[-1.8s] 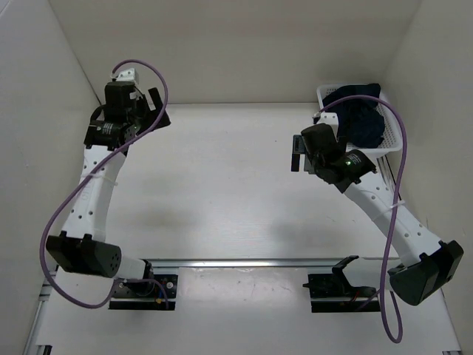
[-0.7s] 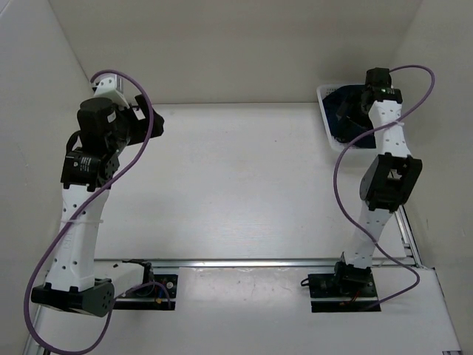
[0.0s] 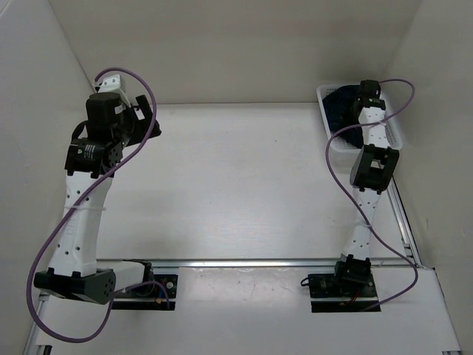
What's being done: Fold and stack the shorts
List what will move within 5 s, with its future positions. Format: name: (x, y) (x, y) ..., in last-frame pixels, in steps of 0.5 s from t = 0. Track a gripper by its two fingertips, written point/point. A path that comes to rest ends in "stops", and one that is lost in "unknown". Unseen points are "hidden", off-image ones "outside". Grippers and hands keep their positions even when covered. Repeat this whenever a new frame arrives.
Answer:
navy blue shorts: (356, 116) (318, 106) (267, 142) (222, 214) (222, 214) (221, 210) (223, 190) (228, 169) (229, 168) (228, 159) (224, 130)
robot's left gripper: (130, 131)/(157, 123) (126, 136)/(153, 127) (124, 132)/(149, 120) (156, 184)/(178, 173) (167, 229)/(183, 212) (184, 217)/(184, 217) (176, 135)/(176, 135) (178, 162)/(200, 154) (188, 236)/(209, 226) (208, 216)/(208, 216) (143, 100)/(143, 100)
robot's right gripper: (343, 123)/(343, 123) (357, 51)/(359, 52) (264, 103)/(281, 102) (267, 152)/(279, 152) (245, 174)/(266, 170) (268, 180)/(278, 180) (284, 175)/(284, 175) (287, 184)/(287, 184) (298, 176)/(298, 176) (299, 177)/(299, 177) (296, 112)/(296, 112)

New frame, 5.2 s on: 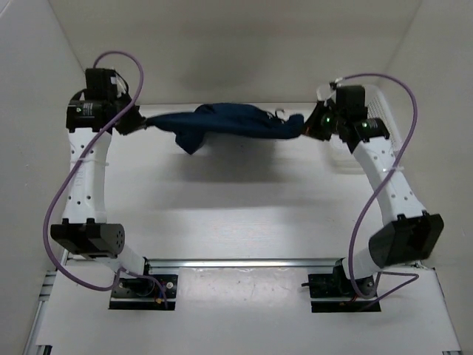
navy blue shorts: (225, 124) (239, 174) (239, 175) (240, 173) (239, 174) (239, 174) (240, 171) (242, 167) (242, 166) (242, 166) (240, 160)
robot's left gripper: (145, 125)/(145, 125) (154, 187)/(172, 178) (174, 235)/(188, 224) (185, 201)/(185, 201) (182, 174)/(188, 171) (177, 226)/(190, 219) (185, 208)/(185, 208) (194, 161)/(195, 161) (182, 172)/(197, 166) (195, 180)/(197, 179) (190, 162)/(190, 162)
robot's right gripper: (298, 131)/(298, 131) (300, 203)/(300, 203) (300, 197)/(300, 197) (299, 191)/(299, 191) (297, 182)/(297, 182) (297, 184)/(297, 184) (298, 184)/(298, 184) (297, 185)/(297, 185) (296, 185)/(296, 185) (295, 184)/(295, 184) (295, 171)/(295, 171)

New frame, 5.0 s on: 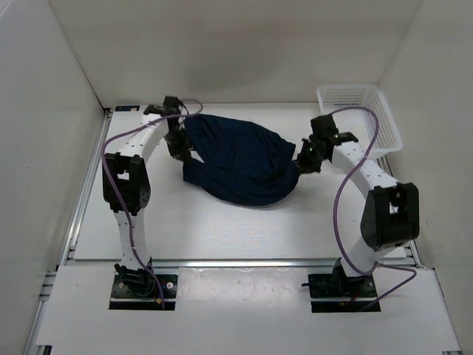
navy blue shorts: (241, 160) (227, 138) (227, 175) (228, 177) (228, 177) (228, 177) (228, 177) (227, 177) (225, 175) (220, 135) (236, 147)
robot's left gripper: (190, 162)/(190, 162) (144, 91)/(144, 91) (163, 214)/(171, 208) (161, 217)/(171, 208) (166, 210)/(177, 203) (164, 212)/(170, 209) (166, 209)/(166, 209) (163, 205)/(163, 205) (159, 189)/(159, 189) (149, 130)/(149, 130) (144, 128)/(144, 128)
robot's right gripper: (295, 171)/(295, 171) (302, 97)/(302, 97) (298, 206)/(313, 214) (299, 199)/(306, 203) (297, 203)/(304, 207) (296, 201)/(304, 206) (296, 200)/(304, 205) (296, 200)/(304, 205) (282, 200)/(294, 207) (283, 137)/(283, 137) (303, 140)/(303, 140)

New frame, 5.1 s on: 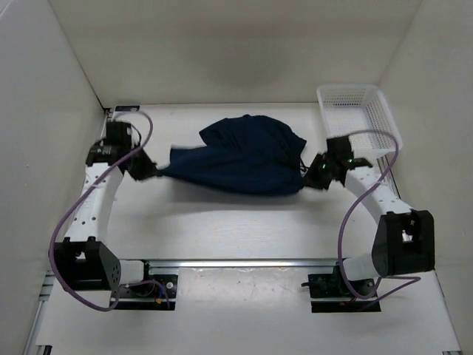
navy blue shorts: (244, 158) (239, 179) (239, 177) (240, 162) (236, 138) (240, 188) (240, 204) (240, 204) (240, 204) (239, 203) (232, 203)
robot's left gripper: (157, 174)/(159, 172) (156, 222)/(171, 208) (168, 227)/(174, 222) (172, 193)/(172, 193) (148, 118)/(148, 118) (152, 219)/(168, 202) (178, 152)/(189, 145) (203, 164)/(220, 157) (210, 160)/(210, 160) (182, 165)/(182, 165) (156, 183)/(159, 181)
robot's right gripper: (300, 181)/(305, 184) (302, 196)/(315, 205) (294, 203)/(308, 215) (296, 194)/(296, 194) (306, 118)/(306, 118) (301, 207)/(318, 217) (307, 172)/(311, 174) (297, 165)/(310, 172) (305, 166)/(320, 171) (300, 169)/(300, 169) (294, 159)/(294, 159)

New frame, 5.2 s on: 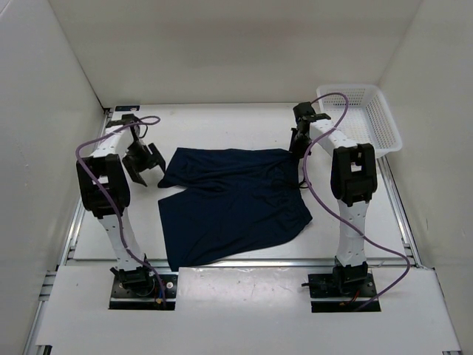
navy blue shorts: (229, 203) (229, 203) (229, 202) (229, 200) (231, 194) (234, 189) (234, 189) (234, 189) (231, 190) stops
robot's left gripper: (147, 184)/(165, 174) (177, 148)/(184, 144) (180, 153)/(180, 153) (170, 137)/(170, 137) (169, 118)/(169, 118) (159, 120)/(174, 108) (169, 134)/(182, 127) (182, 156)/(182, 156) (167, 153)/(167, 153) (147, 174)/(166, 164) (163, 215)/(183, 203)
robot's right gripper: (294, 159)/(294, 159) (293, 160)/(293, 160) (294, 161)/(294, 161) (295, 160)/(295, 160) (294, 141)/(294, 141) (282, 135)/(302, 140) (284, 128)/(305, 134) (286, 143)/(307, 149) (288, 148)/(310, 153) (292, 155)/(315, 160) (298, 198)/(318, 206)

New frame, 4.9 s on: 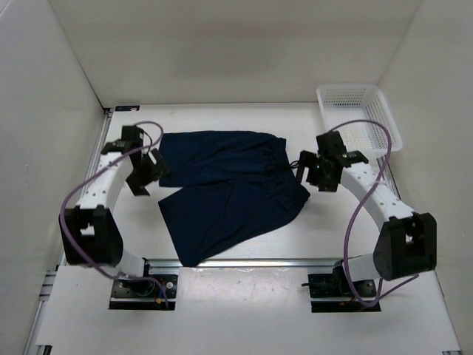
navy blue shorts: (228, 192) (228, 188) (227, 183) (223, 172) (222, 172) (223, 171) (226, 170) (233, 171) (237, 157) (239, 151) (239, 151)
robot's left gripper: (151, 194)/(171, 181) (172, 226)/(186, 218) (175, 201)/(175, 201) (145, 177)/(163, 165) (150, 227)/(167, 211) (162, 208)/(162, 208) (158, 200)/(158, 200) (156, 175)/(156, 175) (173, 110)/(175, 108) (160, 129)/(177, 117) (167, 163)/(185, 153)
robot's right gripper: (296, 183)/(318, 189) (294, 202)/(309, 211) (297, 200)/(298, 200) (285, 192)/(303, 206) (292, 193)/(308, 204) (285, 203)/(287, 204) (296, 208)/(296, 208) (308, 213)/(308, 213) (301, 149)/(310, 155) (305, 157)/(318, 164) (290, 160)/(309, 171)

